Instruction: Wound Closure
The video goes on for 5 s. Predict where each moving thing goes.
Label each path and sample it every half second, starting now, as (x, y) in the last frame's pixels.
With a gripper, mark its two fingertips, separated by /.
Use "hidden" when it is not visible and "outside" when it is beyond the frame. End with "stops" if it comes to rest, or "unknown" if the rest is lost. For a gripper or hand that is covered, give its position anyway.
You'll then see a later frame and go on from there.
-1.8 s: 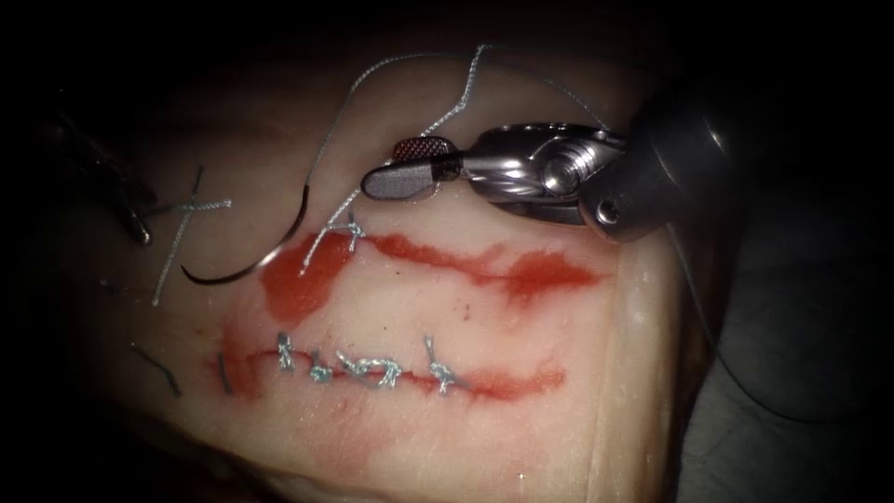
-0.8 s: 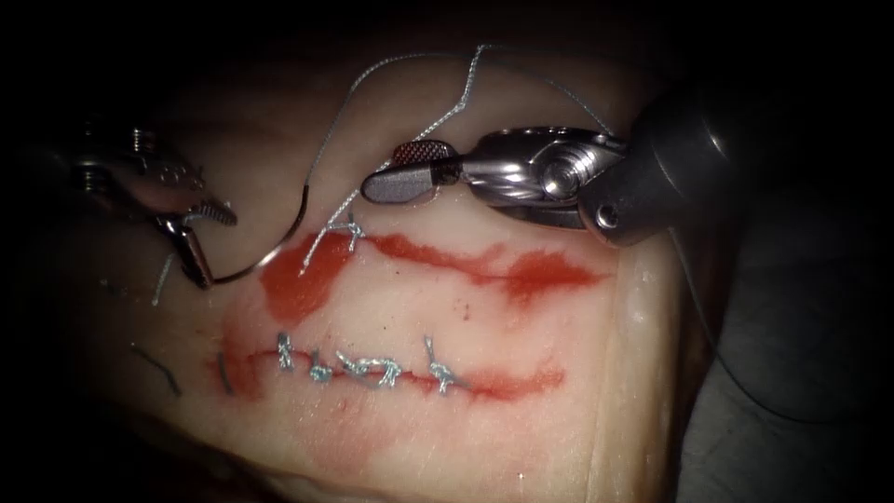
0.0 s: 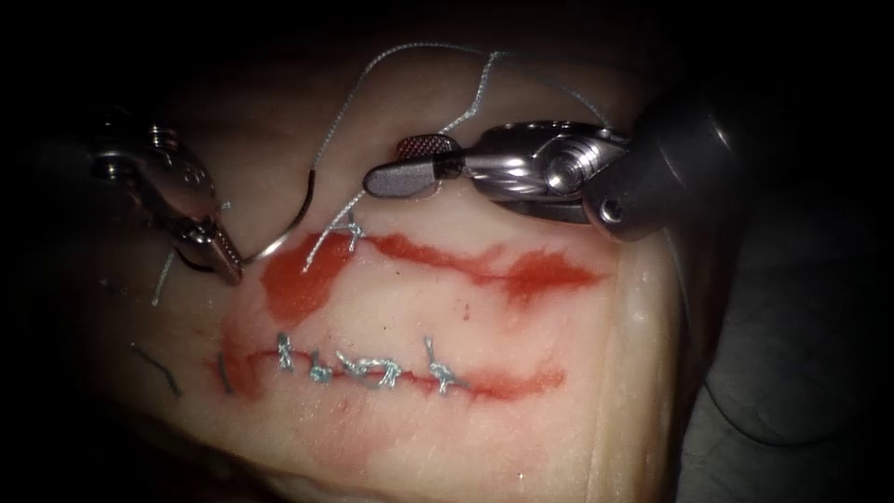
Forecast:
curved suture needle: (265, 242) (276, 140) (303, 67) (384, 105) (410, 123) (426, 129) (426, 132) (433, 150) (434, 131) (427, 117) (430, 121)
light blue suture thread: (531, 81) (581, 86) (621, 98) (622, 127) (636, 136) (639, 154) (642, 150) (640, 133) (645, 105) (647, 98) (648, 112)
left gripper: (243, 268)/(236, 285) (252, 170)/(244, 182) (278, 107)/(270, 114) (364, 174)/(357, 181) (394, 204)/(387, 211) (406, 207)/(401, 220) (386, 165)/(413, 238) (344, 53)/(362, 116) (398, 123)/(390, 152) (445, 175)/(437, 189) (462, 175)/(455, 191)
right gripper: (365, 183)/(397, 147) (461, 84)/(483, 66) (529, 7)/(545, 3) (487, 33)/(519, 19) (445, 91)/(508, 69) (386, 103)/(449, 75) (408, 80)/(422, 68) (415, 76)/(422, 58) (418, 57)/(424, 39) (412, 43)/(424, 23) (412, 64)/(443, 19)

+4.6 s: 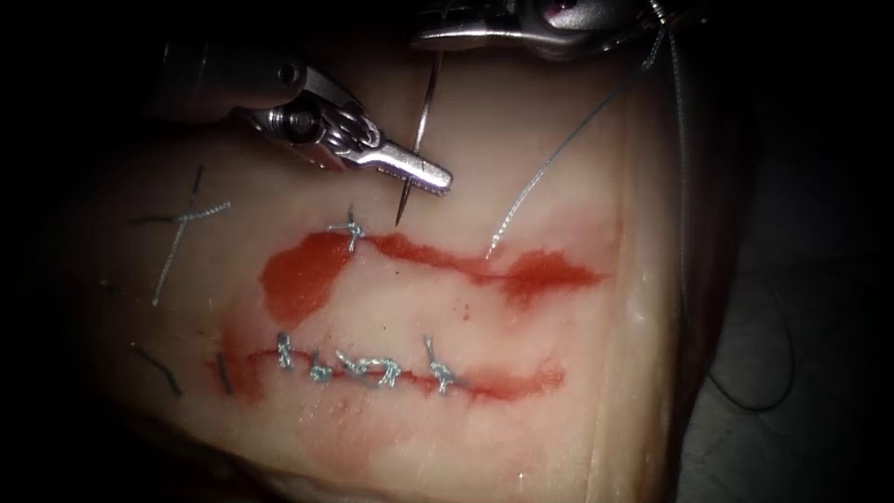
curved suture needle: (426, 116) (431, 122) (432, 123) (451, 112) (417, 124) (402, 144) (394, 151) (385, 147) (383, 153) (381, 163) (380, 172)
light blue suture thread: (647, 98) (648, 115) (646, 115) (650, 118) (655, 136) (637, 140) (615, 139) (606, 139) (605, 142) (603, 148) (602, 153)
left gripper: (451, 179)/(444, 191) (465, 174)/(458, 191) (472, 178)/(465, 195) (380, 102)/(372, 113) (354, 195)/(344, 230) (379, 246)/(375, 269) (400, 269)/(400, 279) (397, 279)/(397, 288) (387, 283)/(387, 293) (383, 288)/(383, 299) (381, 287)/(381, 298)
right gripper: (411, 41)/(423, 21) (412, 70)/(448, 19) (420, 59)/(436, 34) (436, 48)/(446, 35) (391, 60)/(399, 42) (371, 84)/(381, 62) (358, 101)/(370, 77) (348, 105)/(358, 83) (344, 113)/(354, 92) (341, 123)/(351, 102) (339, 134)/(350, 113)

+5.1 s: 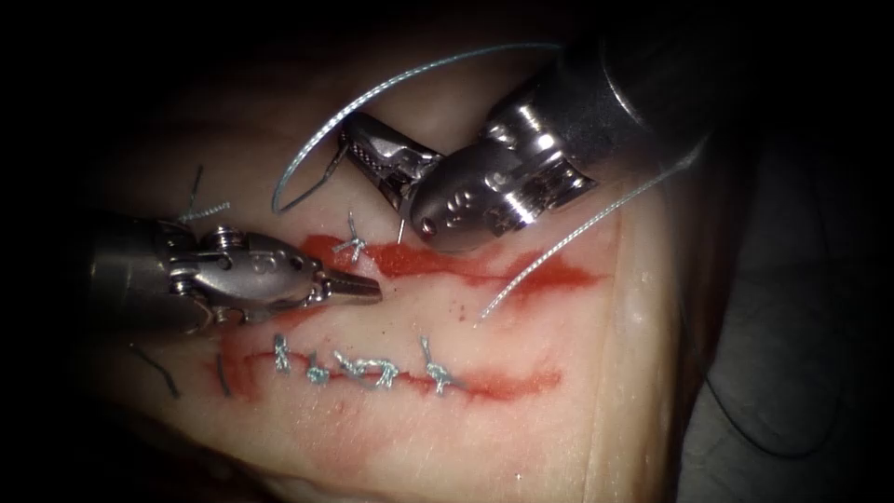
curved suture needle: (380, 173) (381, 180) (367, 202) (352, 224) (369, 207) (387, 190) (386, 194) (386, 198) (389, 205) (395, 208) (401, 207)
light blue suture thread: (602, 154) (602, 159) (598, 166) (594, 172) (601, 164) (608, 156) (608, 153) (606, 154) (611, 150) (617, 145) (620, 143)
left gripper: (380, 286)/(380, 298) (379, 285)/(379, 296) (379, 284)/(379, 296) (379, 284)/(379, 296) (390, 293)/(390, 305) (402, 302)/(401, 313) (395, 304)/(394, 316) (390, 305)/(390, 317) (387, 304)/(387, 316) (384, 286)/(378, 319) (380, 256)/(362, 324)
right gripper: (339, 136)/(351, 115) (339, 142)/(351, 123) (326, 169)/(334, 148) (313, 196)/(317, 173) (323, 173)/(330, 151) (334, 151)/(342, 129) (334, 154)/(343, 131) (334, 161)/(344, 137) (342, 160)/(353, 136) (356, 156)/(367, 134) (370, 153)/(381, 133)

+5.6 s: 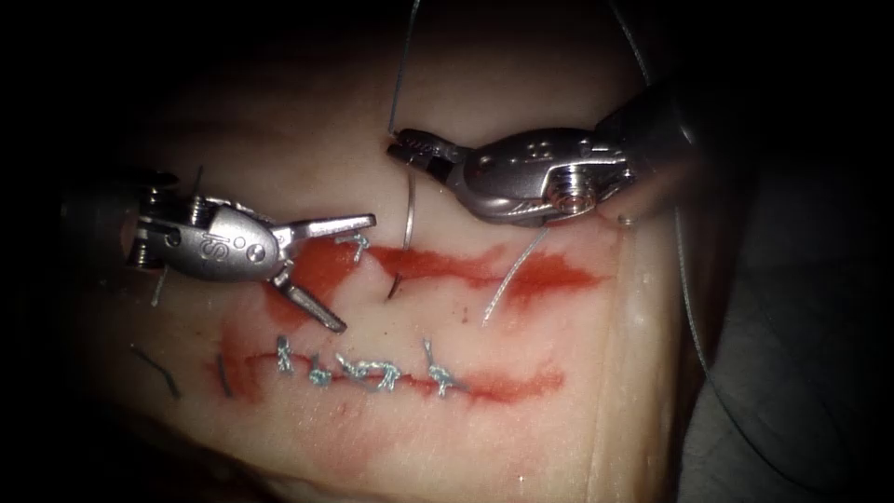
curved suture needle: (409, 207) (406, 204) (402, 201) (411, 188) (412, 193) (412, 193) (407, 199) (400, 205) stops
left gripper: (374, 221)/(344, 330) (376, 222)/(346, 328) (377, 224)/(348, 326) (375, 244)/(352, 329) (363, 319)/(359, 334) (371, 341)/(367, 352) (377, 343)/(373, 355) (375, 323)/(366, 351) (376, 275)/(355, 341) (377, 226)/(344, 332) (396, 251)/(382, 300)
right gripper: (387, 149)/(397, 133) (385, 142)/(395, 126) (383, 136)/(394, 119) (391, 125)/(404, 107) (387, 125)/(399, 106) (386, 125)/(397, 105) (385, 131)/(398, 112) (385, 140)/(399, 124) (388, 147)/(402, 132) (391, 155)/(405, 141) (388, 162)/(403, 148)

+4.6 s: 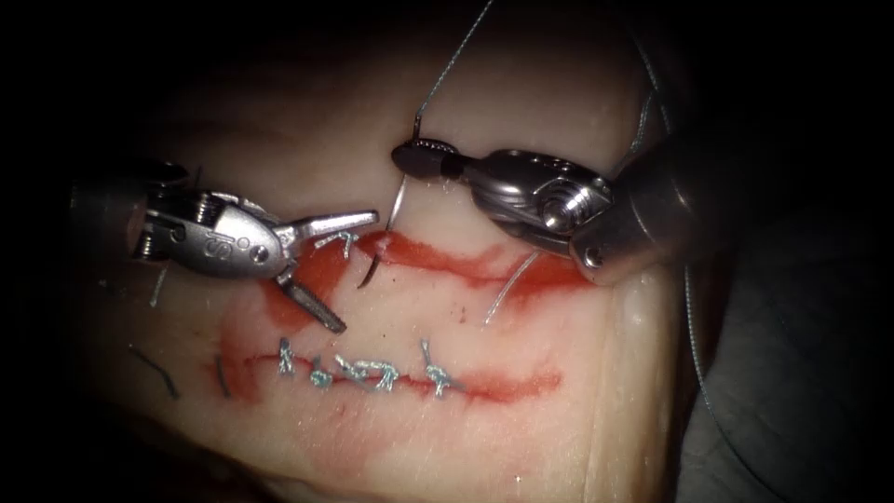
curved suture needle: (397, 204) (397, 207) (394, 229) (332, 233) (341, 202) (350, 171) (351, 162) (351, 157) (357, 170) (363, 184) (363, 184)
light blue suture thread: (640, 133) (640, 133) (631, 144) (602, 156) (593, 160) (583, 164) (577, 164) stops
left gripper: (377, 217)/(342, 330) (401, 260)/(393, 292) (398, 281)/(391, 305) (351, 196)/(351, 205) (346, 198)/(343, 214) (340, 199)/(335, 223) (344, 201)/(339, 226) (350, 202)/(345, 227) (356, 212)/(352, 237) (361, 222)/(357, 248) (341, 143)/(308, 276)
right gripper: (391, 156)/(405, 142) (387, 163)/(402, 149) (380, 201)/(420, 154) (377, 151)/(429, 96) (375, 136)/(416, 119) (373, 122)/(403, 142) (377, 114)/(405, 151) (382, 107)/(410, 157) (359, 123)/(386, 167) (339, 130)/(358, 162) (345, 134)/(356, 152)

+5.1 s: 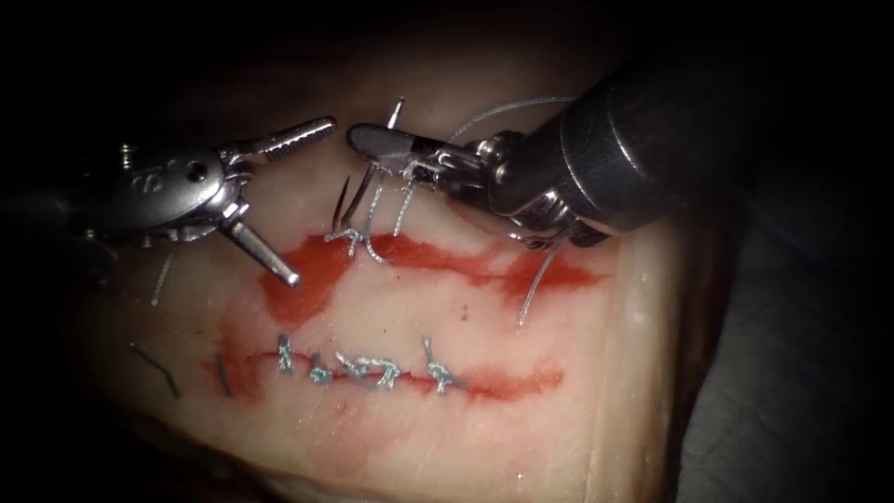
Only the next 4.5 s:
curved suture needle: (363, 183) (386, 176) (409, 169) (420, 167) (419, 171) (418, 170) (417, 165) (413, 165) stops
light blue suture thread: (571, 163) (566, 162) (561, 160) (559, 159) (557, 158) (557, 155) stops
left gripper: (335, 123)/(296, 282) (342, 180)/(318, 278) (348, 237)/(339, 273) (382, 252)/(377, 264) (402, 250)/(397, 259) (402, 249)/(395, 255) (393, 254)/(385, 259) (380, 265)/(372, 271) (381, 262)/(372, 266) (383, 258)/(373, 262)
right gripper: (348, 134)/(358, 149) (360, 116)/(372, 115) (372, 97)/(386, 80) (378, 91)/(391, 67) (375, 96)/(388, 71) (373, 96)/(385, 71) (370, 94)/(381, 69) (364, 97)/(375, 72) (360, 102)/(370, 76) (356, 107)/(364, 80)

